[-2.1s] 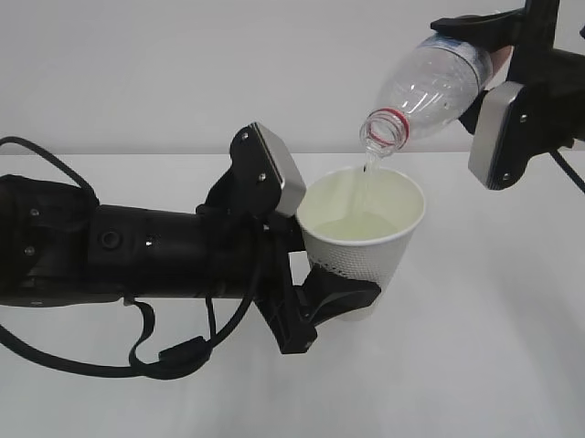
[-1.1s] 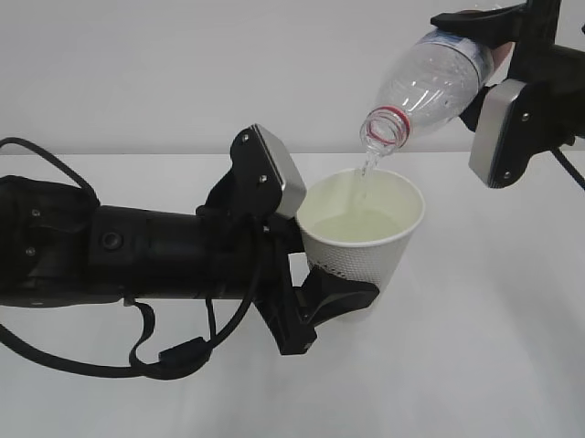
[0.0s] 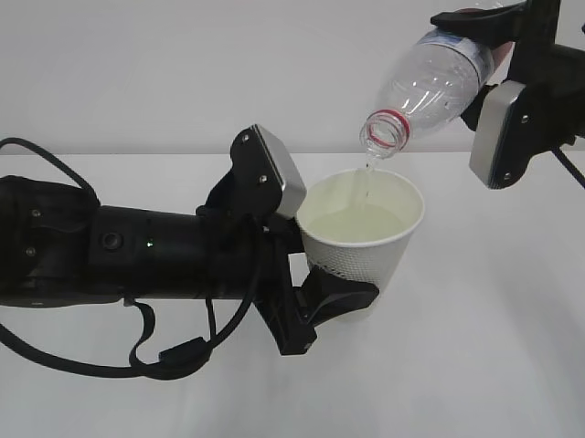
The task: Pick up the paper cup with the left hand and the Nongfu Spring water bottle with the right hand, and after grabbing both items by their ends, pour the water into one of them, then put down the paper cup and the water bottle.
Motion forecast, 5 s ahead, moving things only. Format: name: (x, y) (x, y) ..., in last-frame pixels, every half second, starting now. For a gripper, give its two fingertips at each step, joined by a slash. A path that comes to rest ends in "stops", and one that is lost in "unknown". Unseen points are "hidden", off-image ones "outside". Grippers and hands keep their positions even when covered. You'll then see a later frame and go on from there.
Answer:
clear water bottle with red label: (440, 81) (441, 79) (442, 68) (447, 53) (456, 36) (471, 22) (489, 40) (507, 58) (522, 75) (535, 90) (547, 105)
robot's right gripper: (431, 79)/(438, 29) (430, 79)/(438, 28) (428, 80)/(441, 26) (426, 80)/(444, 26) (423, 79)/(447, 27) (426, 70)/(455, 22) (426, 71)/(457, 27) (447, 90)/(482, 56) (489, 116)/(531, 97) (517, 130)/(562, 118) (528, 127)/(574, 118)

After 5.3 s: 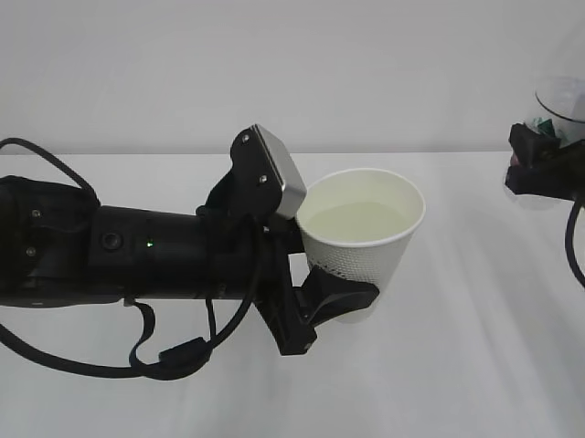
clear water bottle with red label: (555, 115) (536, 114) (518, 120) (503, 129) (496, 137) (489, 145) (487, 147) stops
robot's right gripper: (516, 140)/(560, 131) (492, 144)/(532, 136) (475, 150)/(513, 143) (464, 154)/(500, 147) (457, 168)/(491, 162) (453, 169)/(494, 160) (451, 160)/(496, 150) (459, 152)/(507, 142) (479, 148)/(531, 137) (508, 174)/(565, 162) (515, 192)/(571, 181)

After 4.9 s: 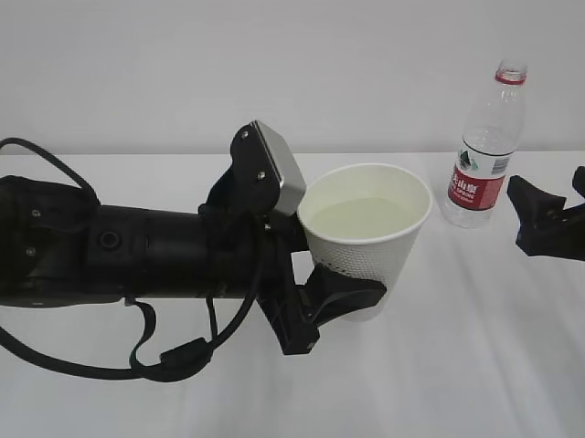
white paper cup: (363, 241) (355, 219) (307, 191) (258, 165) (200, 142) (159, 125) (129, 125) (106, 131) (87, 143) (67, 156) (69, 166)
robot's left gripper: (353, 245)/(378, 291) (351, 228)/(381, 267) (307, 200)/(336, 229) (258, 176)/(287, 199) (203, 154)/(233, 169) (162, 137)/(193, 149) (127, 125)/(161, 134) (108, 144)/(143, 148) (92, 158)/(128, 158) (62, 171)/(98, 169) (59, 180)/(94, 177)

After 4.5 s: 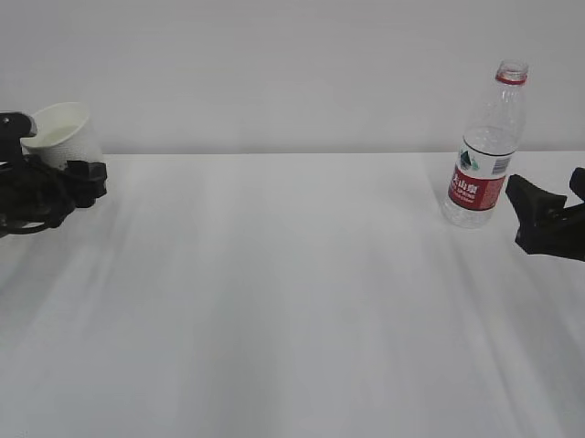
white paper cup: (67, 155) (69, 166) (72, 177) (73, 183) (73, 187) (69, 193) stops
robot's left gripper: (63, 170)/(99, 168) (59, 179)/(94, 176) (67, 195)/(103, 192) (68, 195)/(111, 193) (67, 197)/(111, 197) (61, 193)/(110, 192) (58, 207)/(107, 206) (47, 214)/(97, 214) (25, 205)/(79, 204) (0, 167)/(56, 167) outside/(28, 139)
robot's right gripper: (514, 191)/(569, 182) (509, 193)/(564, 182) (509, 194)/(564, 183) (509, 194)/(563, 183) (509, 194)/(563, 183) (509, 194)/(563, 183) (508, 194)/(563, 183) (507, 194)/(562, 183) (507, 194)/(561, 183) (516, 172)/(572, 160) (541, 152)/outside

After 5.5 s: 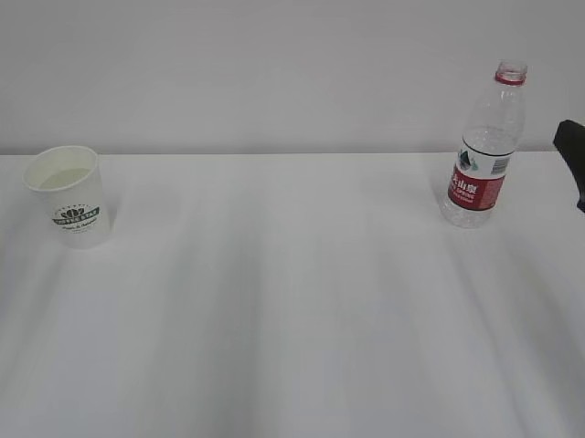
robot's right gripper: (563, 142)/outside outside outside outside outside outside stops

